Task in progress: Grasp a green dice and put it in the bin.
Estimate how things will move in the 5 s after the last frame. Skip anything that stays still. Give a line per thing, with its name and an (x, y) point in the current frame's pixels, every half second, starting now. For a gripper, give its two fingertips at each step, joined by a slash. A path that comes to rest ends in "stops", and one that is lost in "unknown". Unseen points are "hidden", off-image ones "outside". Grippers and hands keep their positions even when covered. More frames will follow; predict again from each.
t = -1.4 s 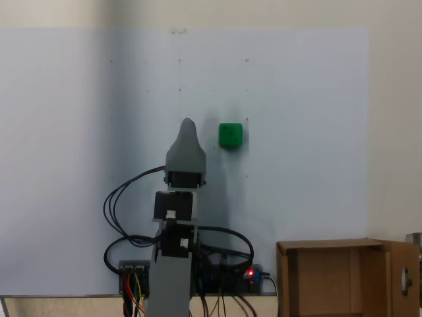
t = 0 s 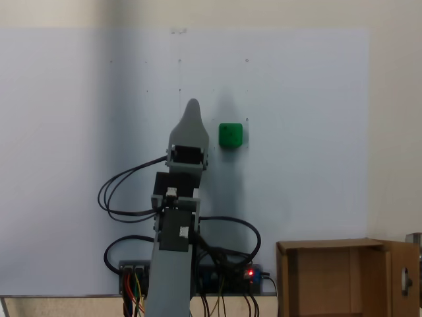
grey robot gripper: (193, 100)/(193, 104) (199, 120)/(199, 127) (205, 140)/(204, 150) (223, 135)/(221, 152) (224, 121)/(222, 145) (221, 111)/(219, 143) (226, 103)/(224, 141) (228, 104)/(226, 144) (226, 123)/(224, 158) (229, 117)/(226, 154) (232, 112)/(229, 150)

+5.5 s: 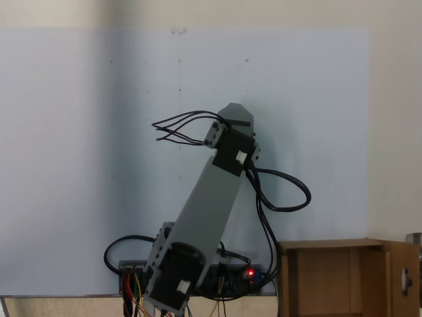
grey robot gripper: (235, 106)/(231, 145) (235, 105)/(232, 144) (235, 107)/(232, 145) (234, 113)/(231, 146) (235, 116)/(232, 144) (238, 124)/(235, 148) (251, 138)/(244, 162) (316, 243)/(296, 251) (352, 262)/(328, 268) (377, 255)/(353, 263) (374, 224)/(352, 232)

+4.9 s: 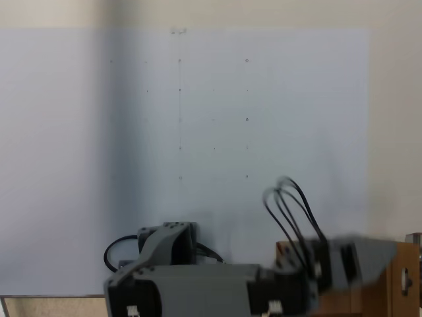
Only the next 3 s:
grey robot gripper: (398, 250)/(373, 259) (279, 119)/(270, 126) (215, 79)/(214, 84) (205, 101)/(204, 105) (202, 102)/(202, 107) (200, 106)/(199, 111) (199, 116)/(198, 120)

